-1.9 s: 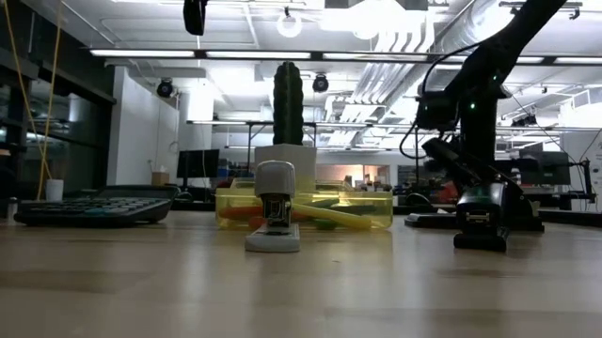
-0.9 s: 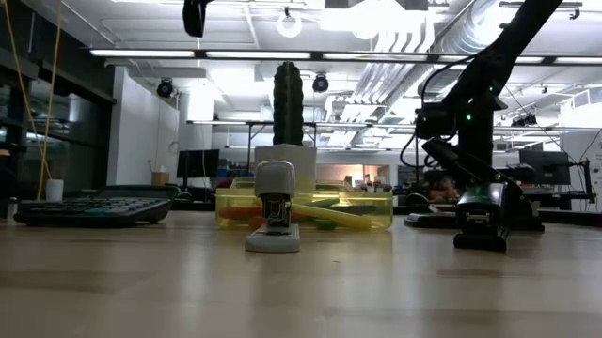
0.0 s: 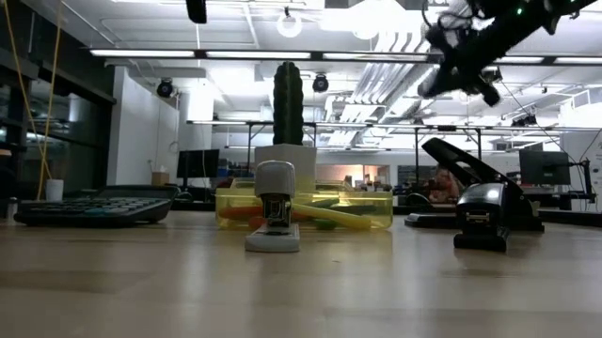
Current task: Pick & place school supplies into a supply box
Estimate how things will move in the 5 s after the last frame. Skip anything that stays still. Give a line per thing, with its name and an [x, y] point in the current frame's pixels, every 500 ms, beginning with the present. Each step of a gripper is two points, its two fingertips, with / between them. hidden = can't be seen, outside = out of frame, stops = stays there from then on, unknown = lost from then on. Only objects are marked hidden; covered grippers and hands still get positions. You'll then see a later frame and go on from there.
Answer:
white eraser: [426, 85] [392, 75] [358, 65] [324, 55] [297, 102] [270, 149] [257, 181] hidden hidden hidden hidden
robot's left gripper: outside outside outside outside outside outside outside outside [250, 67]/[250, 67] [243, 153]/[243, 153] [231, 221]/[231, 221]
robot's right gripper: [424, 98]/[424, 98] [371, 23]/[371, 23] outside [347, 32]/[347, 32] [308, 122]/[308, 122] [284, 160]/[284, 160] [285, 161]/[286, 163] [327, 118]/[330, 127] [363, 145]/[366, 148] [349, 169]/[349, 169] [352, 178]/[352, 178]

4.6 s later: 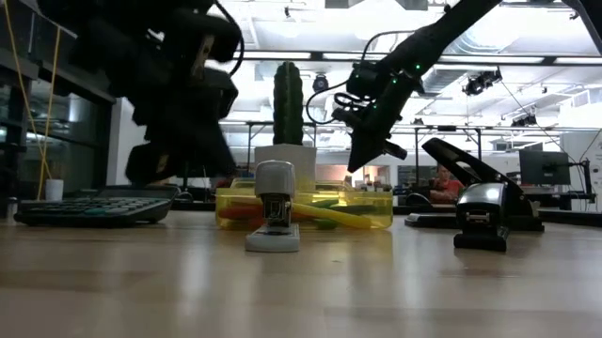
robot's left gripper: [236, 168]/[236, 168] [234, 220]/[234, 220] [232, 217]/[232, 217] [234, 217]/[234, 217] [234, 217]/[234, 217] [235, 216]/[235, 216] stops
robot's right gripper: [349, 171]/[349, 171] [349, 177]/[349, 177] [344, 184]/[344, 184] [340, 189]/[340, 189] [336, 177]/[336, 177] [337, 159]/[337, 159] [352, 182]/[352, 182] [345, 206]/[345, 206] [340, 181]/[340, 181] [339, 175]/[339, 175] [349, 209]/[349, 209]

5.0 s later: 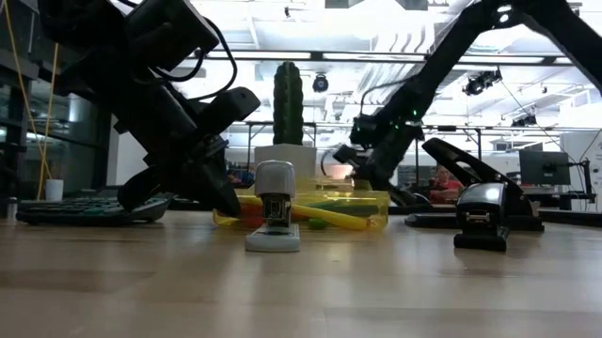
translucent yellow supply box: [301, 204] [302, 197] [304, 190] [305, 176] [306, 177] [305, 189] [305, 200] [310, 203] [317, 203] [325, 204] [325, 204]
robot's left gripper: [239, 214]/[239, 214] [239, 214]/[239, 214] [239, 214]/[239, 214] [239, 213]/[239, 213] [244, 194]/[244, 194] [234, 78]/[234, 78] [243, 44]/[243, 44] [246, 49]/[246, 49] [255, 29]/[255, 29] [253, 11]/[253, 11] outside
robot's right gripper: [349, 209]/[349, 209] [342, 199]/[342, 199] [333, 164]/[333, 164] [320, 153]/[320, 153] [314, 155]/[314, 155] [311, 160]/[311, 160] [309, 175]/[309, 175] [313, 185]/[313, 185] [317, 189]/[317, 189] [316, 148]/[316, 148] [318, 14]/[318, 14]

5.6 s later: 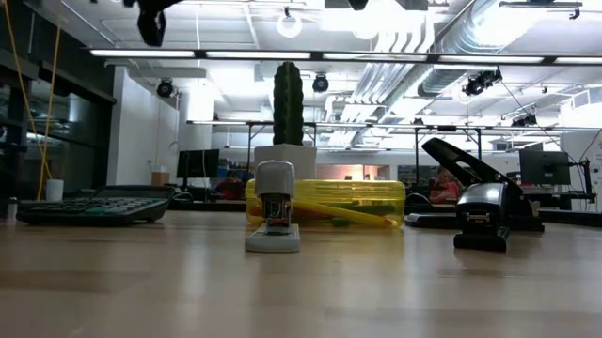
robot's left gripper: outside [162, 14]/[162, 14] [155, 61]/[155, 61] [155, 72]/[155, 72] stops
robot's right gripper: outside outside outside outside outside [491, 32]/[491, 32] [477, 104]/[477, 104] stops

